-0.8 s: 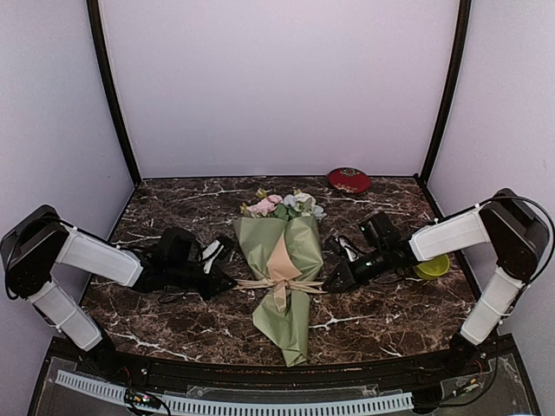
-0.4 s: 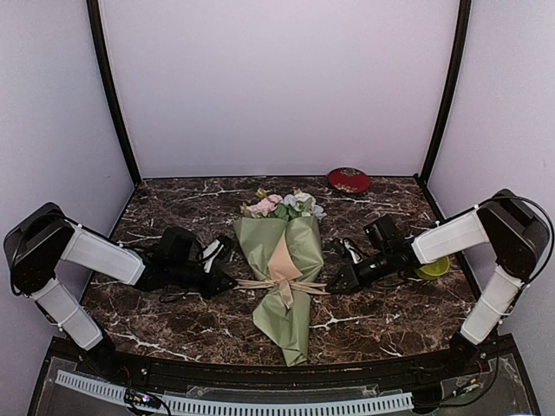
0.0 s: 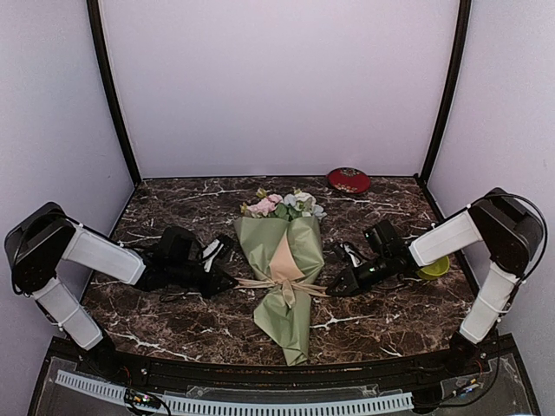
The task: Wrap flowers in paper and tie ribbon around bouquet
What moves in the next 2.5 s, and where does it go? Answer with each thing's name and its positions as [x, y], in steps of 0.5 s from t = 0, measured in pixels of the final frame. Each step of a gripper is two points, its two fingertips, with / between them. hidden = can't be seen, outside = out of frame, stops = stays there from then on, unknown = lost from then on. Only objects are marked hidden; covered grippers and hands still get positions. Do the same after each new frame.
robot's left gripper: [234, 282]/[235, 282] [234, 282]/[234, 282] [234, 282]/[234, 283] [229, 272]/[236, 279] [201, 228]/[224, 237] [140, 222]/[169, 221]
robot's right gripper: [330, 293]/[330, 293] [330, 295]/[330, 295] [330, 295]/[330, 295] [330, 288]/[337, 290] [371, 204]/[396, 209] [434, 207]/[463, 222]

